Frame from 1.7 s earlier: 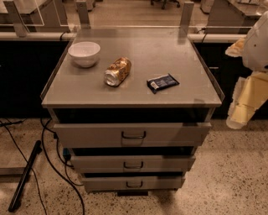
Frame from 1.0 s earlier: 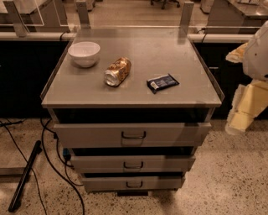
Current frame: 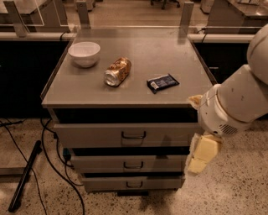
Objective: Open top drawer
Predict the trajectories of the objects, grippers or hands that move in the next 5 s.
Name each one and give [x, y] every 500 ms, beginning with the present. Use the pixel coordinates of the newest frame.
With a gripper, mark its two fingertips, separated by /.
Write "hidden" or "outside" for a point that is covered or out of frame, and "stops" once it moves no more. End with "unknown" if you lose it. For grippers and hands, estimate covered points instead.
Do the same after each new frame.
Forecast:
robot gripper with yellow fingers: [188, 100]/[191, 173] [184, 104]/[186, 176] [177, 107]/[178, 176] [167, 111]/[167, 174] [162, 115]/[160, 173] [160, 119]/[157, 172] [164, 119]/[158, 171] [166, 119]/[160, 169] [165, 116]/[158, 165] [161, 114]/[156, 161] [161, 116]/[155, 160]

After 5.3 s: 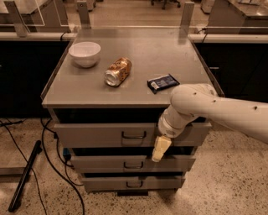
robot gripper with yellow fingers: [161, 117]/[155, 160] [162, 118]/[156, 160] [163, 120]/[157, 161] [165, 121]/[159, 162] [167, 123]/[161, 163] [166, 123]/[162, 166] [165, 123]/[164, 168] [164, 121]/[161, 167] [162, 119]/[158, 166] [161, 118]/[156, 165] [161, 120]/[155, 165]

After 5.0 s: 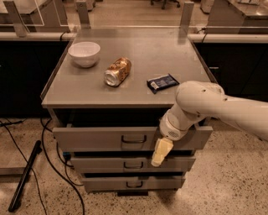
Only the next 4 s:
grey drawer with metal handle: [133, 136] [133, 136] [133, 136] [133, 137] [133, 139] [133, 142] [133, 145] [133, 149] [133, 152]
robot gripper with yellow fingers: [161, 120]/[155, 165] [163, 122]/[157, 165] [165, 124]/[159, 165] [168, 125]/[163, 165] [170, 127]/[167, 165] [173, 131]/[171, 168] [176, 136]/[176, 171] [178, 141]/[181, 175] [179, 146]/[183, 176]

